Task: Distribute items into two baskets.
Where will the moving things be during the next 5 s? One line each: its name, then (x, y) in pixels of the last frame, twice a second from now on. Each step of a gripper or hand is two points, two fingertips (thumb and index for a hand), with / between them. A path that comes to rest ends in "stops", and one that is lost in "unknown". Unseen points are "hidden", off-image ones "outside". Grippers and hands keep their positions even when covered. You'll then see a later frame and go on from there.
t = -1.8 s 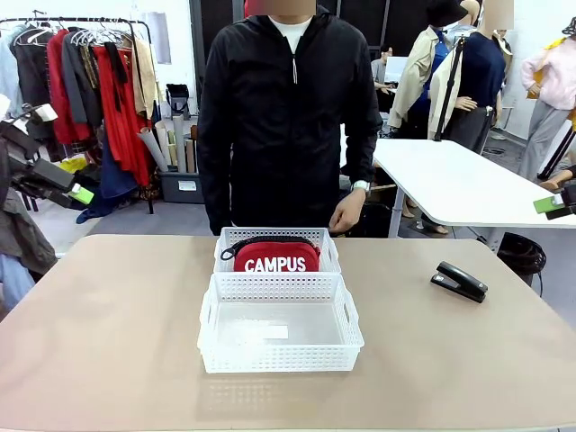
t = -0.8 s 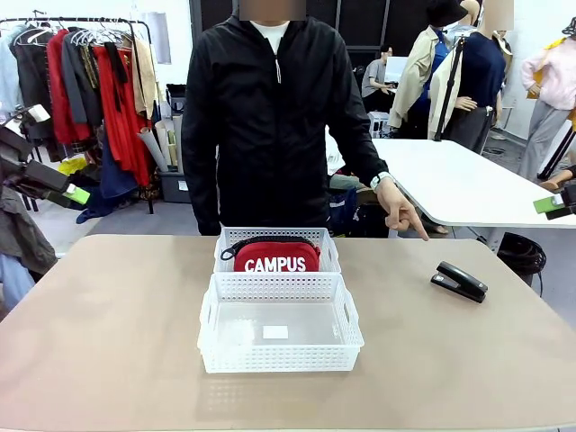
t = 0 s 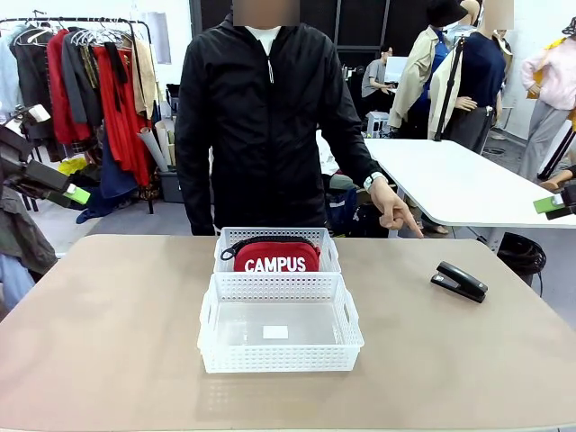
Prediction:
hand on the right: (383, 224)/(422, 237) (383, 224)/(421, 237) (386, 227)/(423, 240) (387, 227)/(424, 241) (388, 227)/(425, 241) (390, 227)/(427, 241) (391, 227)/(427, 242) (391, 228)/(427, 243) (391, 228)/(427, 243) (391, 227)/(427, 242) (376, 225)/(401, 239)
robot's right gripper: (546, 216)/(536, 208) (523, 214)/(510, 209) (493, 226)/(476, 231) (475, 237)/(463, 248) (471, 248)/(463, 265) (469, 262)/(464, 279) (468, 273)/(464, 290) (468, 277)/(465, 295) (464, 281)/(462, 294) (463, 287)/(462, 293) (463, 287)/(462, 293)

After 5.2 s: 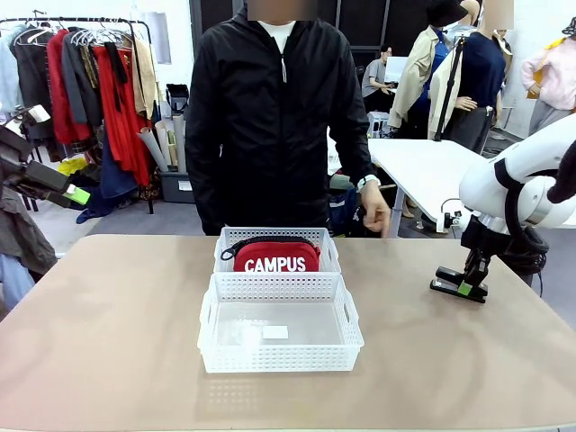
black stapler: (459, 284) (467, 259) (473, 240) (475, 224) (473, 223) (473, 225) (473, 225) (473, 225) (470, 225) (449, 227) (415, 236)
hand on the left: outside outside outside outside outside outside (287, 193)/(289, 192) (281, 229)/(272, 249) (277, 242)/(264, 271) stops
hand on the right: (366, 224)/(384, 238) (332, 238)/(339, 246) (337, 240)/(344, 249) (345, 243)/(351, 252) (343, 243)/(350, 252) (333, 242)/(340, 251) (331, 240)/(338, 249) (331, 239)/(338, 248) stops
robot's right gripper: (463, 287)/(462, 293) (471, 263)/(470, 269) (483, 236)/(483, 243) (477, 228)/(479, 236) (477, 227)/(479, 235) (477, 228)/(479, 236) (477, 228)/(479, 236) (477, 228)/(479, 236) (476, 228)/(478, 237) (450, 226)/(453, 235) (417, 236)/(421, 246)

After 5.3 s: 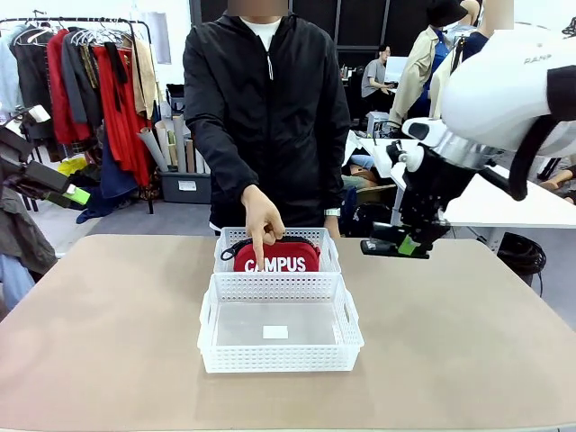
black stapler: (395, 242) (357, 250) (327, 260) (307, 277) (297, 295) (292, 310) (292, 319) (290, 324) (288, 328) stops
hand on the left: (272, 241)/(261, 270) (273, 244)/(261, 273) (271, 245)/(258, 273) (267, 242)/(253, 270) (258, 218)/(248, 237) (246, 220)/(237, 228) (224, 235)/(217, 241) (220, 238)/(214, 246) stops
robot's right gripper: (396, 242)/(400, 252) (361, 248)/(365, 258) (331, 257)/(335, 267) (309, 276)/(312, 287) (300, 293)/(303, 304) (295, 310)/(297, 321) (294, 317)/(296, 328) (293, 323)/(295, 334) (291, 325)/(293, 336) (292, 304)/(296, 330) (296, 295)/(301, 326)

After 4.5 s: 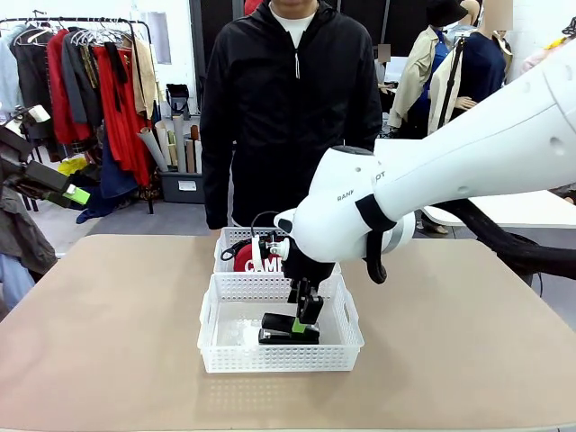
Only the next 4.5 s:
robot's right gripper: (292, 304)/(296, 330) (296, 295)/(301, 326) (296, 297)/(301, 327) (296, 297)/(301, 327) (299, 292)/(301, 321) (350, 264)/(344, 282) (418, 231)/(409, 234) (474, 220)/(463, 216) (493, 230)/(481, 222) (493, 231)/(481, 223)

